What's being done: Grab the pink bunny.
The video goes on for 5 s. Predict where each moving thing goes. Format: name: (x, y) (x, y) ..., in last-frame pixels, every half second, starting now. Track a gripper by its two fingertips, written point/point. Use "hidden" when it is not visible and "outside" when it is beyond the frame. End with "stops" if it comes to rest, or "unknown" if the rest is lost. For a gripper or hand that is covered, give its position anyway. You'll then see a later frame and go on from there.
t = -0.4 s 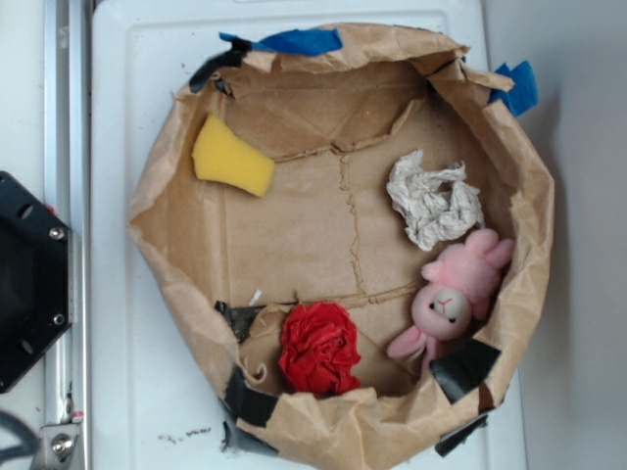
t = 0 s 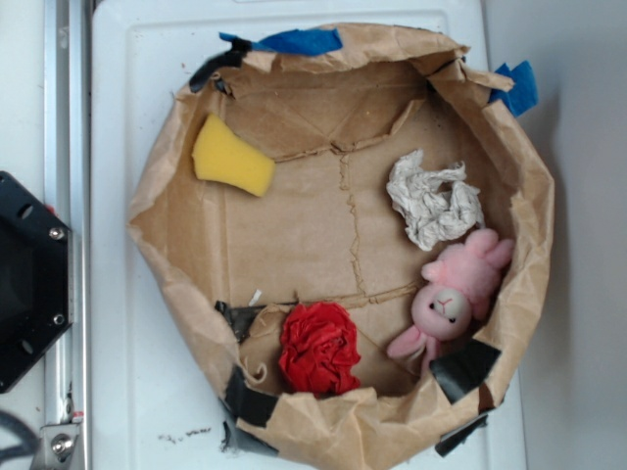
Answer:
robot's right gripper: outside (73, 221)/(84, 371) (220, 236)/(270, 363) (242, 241)/(305, 360) (262, 237)/(328, 342) (287, 229)/(348, 318) (310, 226)/(371, 304) (348, 231)/(410, 303) (384, 249)/(446, 325) (383, 250)/(446, 326) (367, 256)/(421, 335)

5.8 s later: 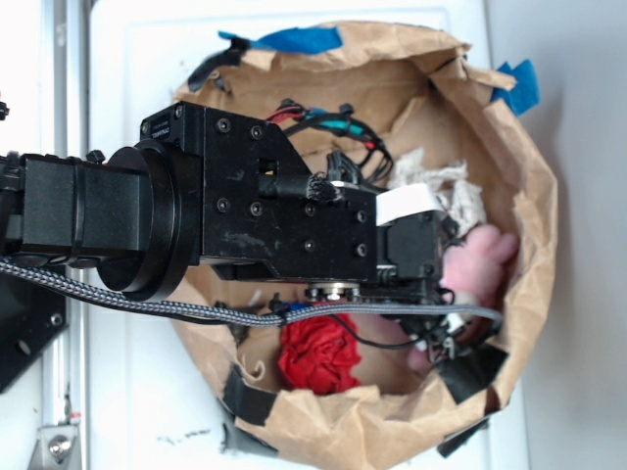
pink plush bunny: (461, 288) (461, 288) (461, 288) (458, 291) (454, 294) (453, 293) (446, 279) (423, 242) (380, 208) (340, 206) (315, 205)
robot's right gripper: (379, 243)/(431, 317) (396, 259)/(450, 335) (407, 266)/(460, 344) (420, 266)/(475, 343) (425, 279)/(474, 354) (429, 292)/(467, 349) (426, 286)/(458, 332) (404, 259)/(439, 308) (362, 204)/(397, 258) (319, 180)/(337, 249) (289, 189)/(290, 262)

